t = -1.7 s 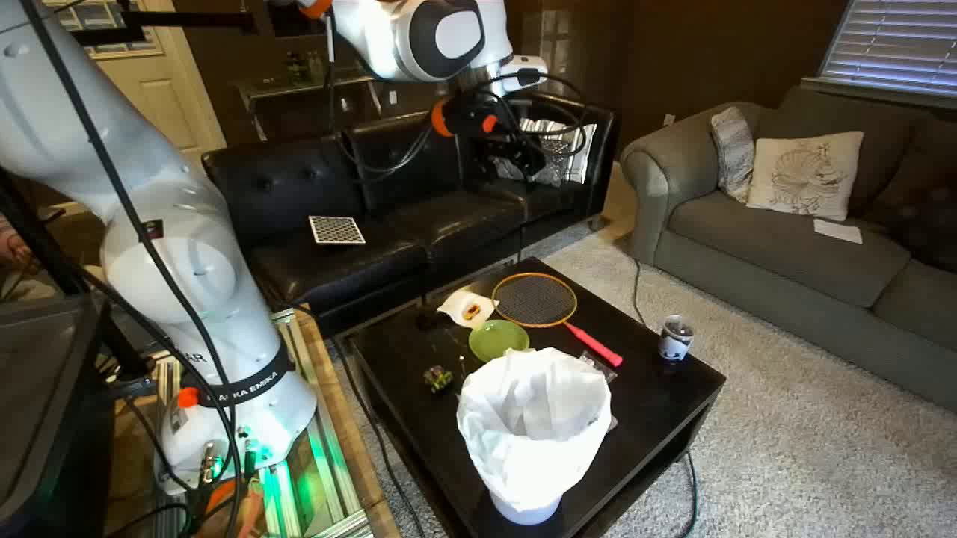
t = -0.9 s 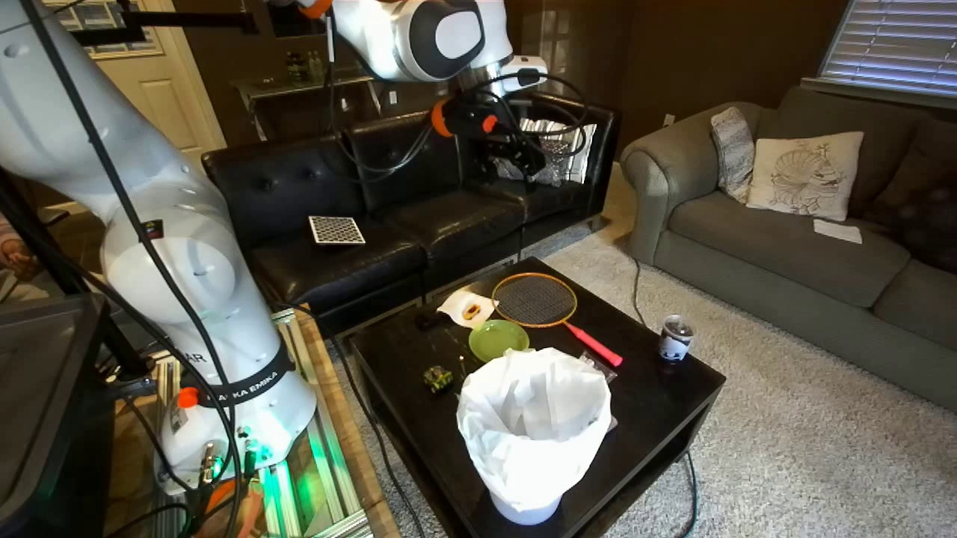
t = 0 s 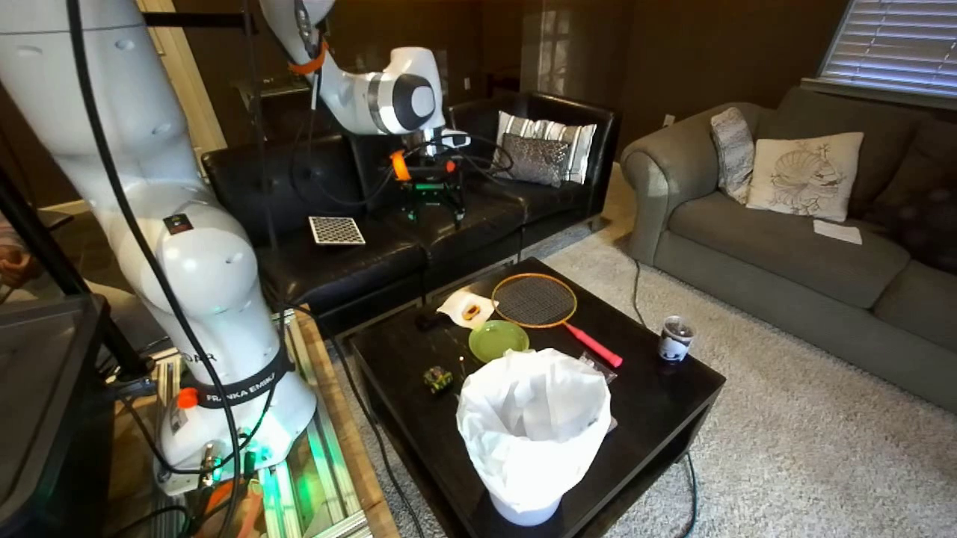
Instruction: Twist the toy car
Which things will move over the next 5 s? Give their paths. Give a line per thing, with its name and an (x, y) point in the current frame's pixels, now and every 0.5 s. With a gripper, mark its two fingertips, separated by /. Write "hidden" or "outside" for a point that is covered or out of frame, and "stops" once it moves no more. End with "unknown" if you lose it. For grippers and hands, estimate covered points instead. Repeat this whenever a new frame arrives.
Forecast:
gripper: (459, 229)/(422, 229) (455, 255)/(419, 261) (451, 267)/(416, 273) (447, 275)/(412, 282) (423, 305)/(391, 313) (424, 335)/(394, 343) (427, 341)/(397, 350) (441, 352)/(412, 363) (445, 359)/(419, 373) (443, 366)/(417, 380) (452, 364)/(426, 379)

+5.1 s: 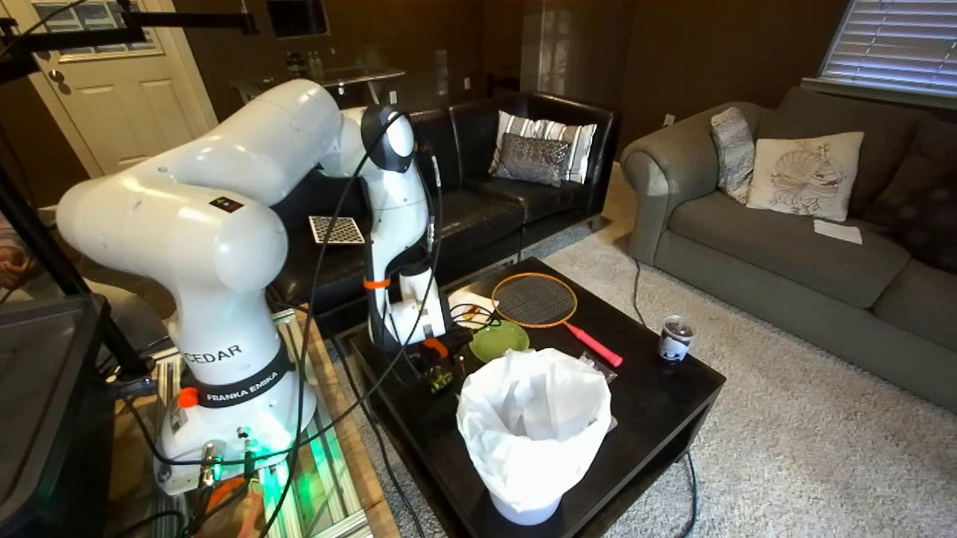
gripper: (452, 364)/(426, 379) (448, 371)/(430, 381) (442, 368)/(424, 378) (443, 362)/(423, 367) (440, 370)/(418, 369) (444, 379)/(425, 373) (443, 384)/(425, 376) (444, 388)/(428, 377) stops

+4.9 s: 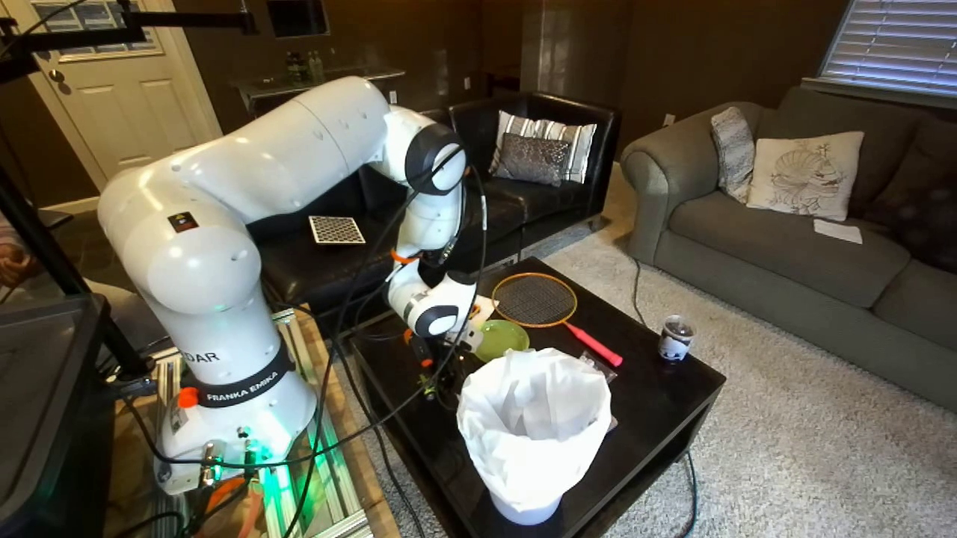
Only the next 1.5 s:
gripper: (443, 392)/(435, 375) (448, 391)/(437, 368) (457, 375)/(443, 355) (451, 362)/(438, 342)

